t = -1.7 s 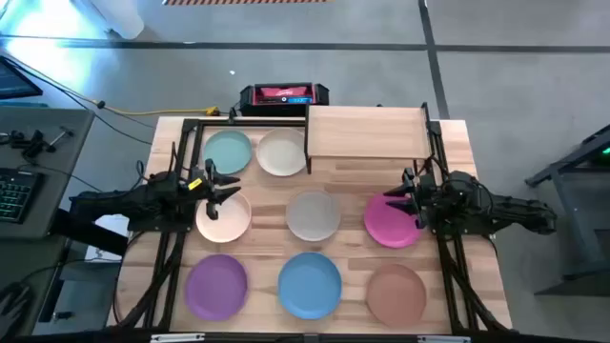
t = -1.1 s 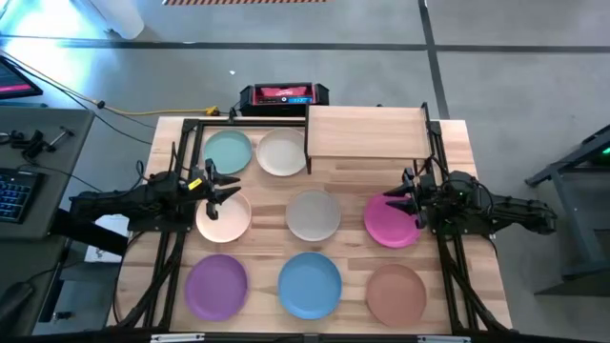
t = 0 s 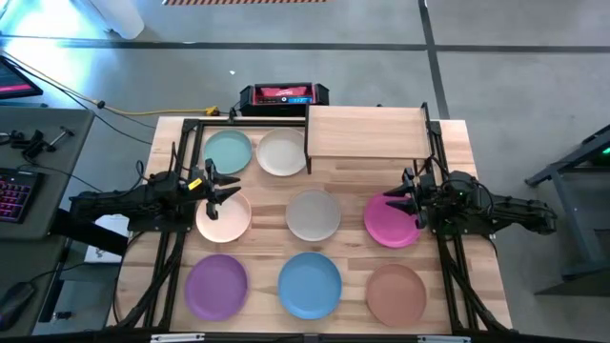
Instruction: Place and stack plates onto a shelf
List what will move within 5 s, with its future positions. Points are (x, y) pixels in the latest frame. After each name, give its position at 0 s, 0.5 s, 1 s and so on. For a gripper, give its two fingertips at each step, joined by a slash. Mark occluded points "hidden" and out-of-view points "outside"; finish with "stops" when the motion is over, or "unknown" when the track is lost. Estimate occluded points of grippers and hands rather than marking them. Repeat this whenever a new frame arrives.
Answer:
robot's left gripper: (240, 181)/(241, 188) (240, 181)/(241, 188) (240, 181)/(241, 188) (240, 181)/(241, 187) (240, 180)/(240, 186) (235, 166)/(235, 170) (217, 151)/(215, 155) (208, 138)/(207, 145) (229, 138)/(230, 144) (239, 150)/(241, 156) (239, 151)/(241, 158)
robot's right gripper: (385, 203)/(384, 196) (385, 203)/(384, 196) (385, 203)/(384, 196) (385, 203)/(384, 196) (384, 196)/(383, 189) (384, 194)/(383, 189) (397, 176)/(394, 172) (418, 156)/(416, 149) (399, 157)/(400, 152) (376, 192)/(379, 189) (367, 216)/(371, 213)

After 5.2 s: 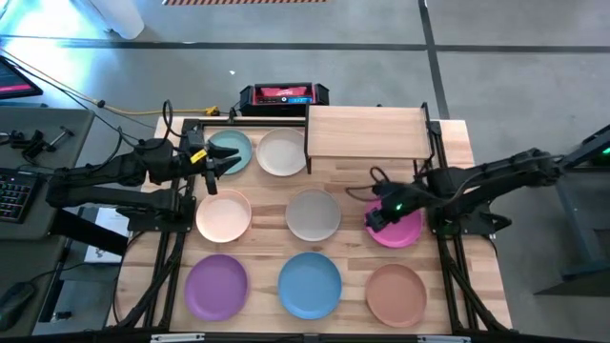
magenta plate: (393, 219) (393, 219) (393, 219) (393, 219) (393, 219) (395, 220) (398, 222) (394, 224) (383, 223) (382, 210) (376, 185)
robot's left gripper: (239, 151)/(241, 158) (240, 156)/(242, 163) (246, 163)/(248, 169) stops
robot's right gripper: (366, 226)/(371, 223) (366, 243)/(371, 240) (370, 238)/(376, 234) (369, 239)/(374, 236) (370, 239)/(376, 235) (370, 239)/(376, 235) (375, 238)/(376, 238) (373, 237)/(373, 237) (366, 235)/(366, 235) (367, 224)/(367, 224) (362, 202)/(362, 202)

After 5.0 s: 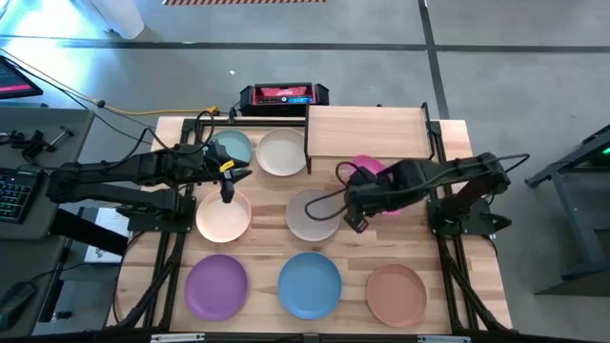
magenta plate: (376, 185) (373, 153) (380, 135) (392, 134) (397, 133) stops
robot's left gripper: (250, 165)/(252, 171) (250, 165)/(252, 171) (249, 164)/(252, 171) (249, 164)/(252, 171) (250, 164)/(252, 170) (250, 164)/(252, 170) (250, 164)/(252, 170) (250, 164)/(252, 170) (250, 164)/(252, 170) (250, 166)/(253, 172) (239, 190)/(241, 195)
robot's right gripper: (362, 202)/(362, 202) (361, 172)/(361, 172) (370, 157)/(370, 157) (386, 156)/(386, 156) (383, 151)/(383, 151) (384, 150)/(384, 150) (384, 151)/(384, 151) (386, 152)/(386, 152) (386, 151)/(389, 147) (374, 147)/(378, 143) (365, 161)/(369, 157)

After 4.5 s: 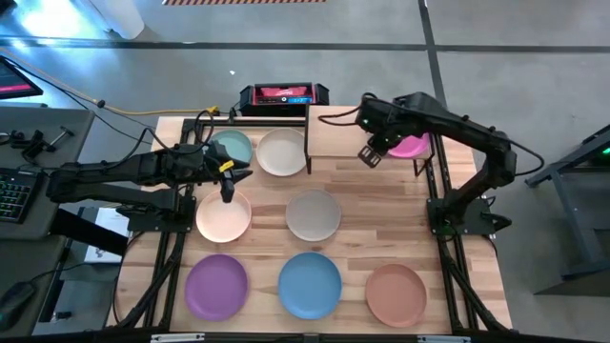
purple plate: (215, 287) (215, 287) (215, 287) (215, 287) (215, 287) (215, 287) (215, 287) (217, 286) (223, 292) (225, 293) (234, 289)
robot's left gripper: (250, 166)/(253, 172) (239, 190)/(241, 195) (233, 223)/(233, 229) (232, 253)/(231, 260) (233, 262)/(232, 269) (237, 256)/(236, 263) (234, 254)/(232, 261) (232, 256)/(230, 263) (231, 260)/(231, 260) stops
robot's right gripper: (374, 147)/(378, 143) (365, 161)/(369, 157) (363, 172)/(368, 168) stops

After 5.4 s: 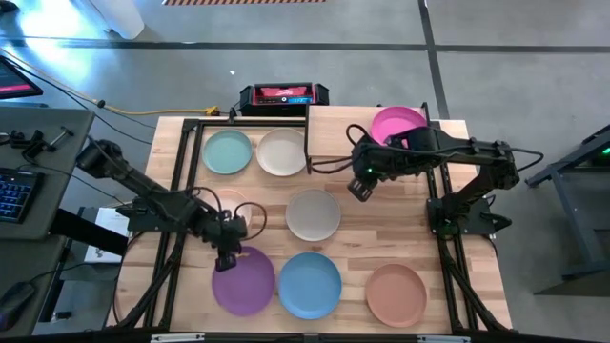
purple plate: (243, 281) (274, 247) (285, 212) (283, 199) (281, 186) (282, 180) (285, 179) (287, 179) (288, 180) (290, 182) (313, 169)
robot's left gripper: (239, 249)/(239, 249) (262, 217)/(262, 217) (269, 183)/(269, 183) (264, 161)/(264, 161) (260, 156)/(260, 156) (260, 154)/(260, 154) (263, 155)/(263, 155) (266, 155)/(266, 155) (266, 155)/(266, 156) (269, 156)/(271, 160) (269, 147)/(272, 152)
robot's right gripper: (357, 175)/(365, 166) (346, 175)/(352, 168) (335, 173)/(340, 165) (324, 172)/(330, 164) (310, 171)/(316, 164) (307, 173)/(313, 166) (308, 171)/(315, 164) (310, 169)/(312, 167) (311, 169)/(311, 169) (313, 170)/(313, 170) (328, 169)/(328, 169)

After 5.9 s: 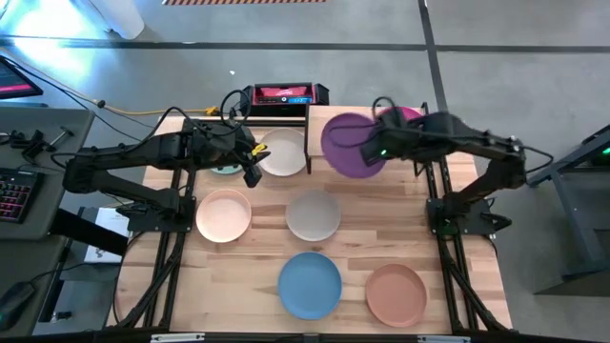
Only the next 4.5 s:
purple plate: (354, 145) (373, 131) (392, 118) (403, 117) (409, 118) (402, 122) (400, 125) (398, 127) stops
robot's right gripper: (382, 135)/(382, 135) (410, 114)/(410, 114) (421, 119)/(421, 119) (435, 131)/(435, 131) (426, 136)/(426, 136) (417, 139)/(417, 139) (419, 140)/(419, 140) (418, 140)/(421, 142) stops

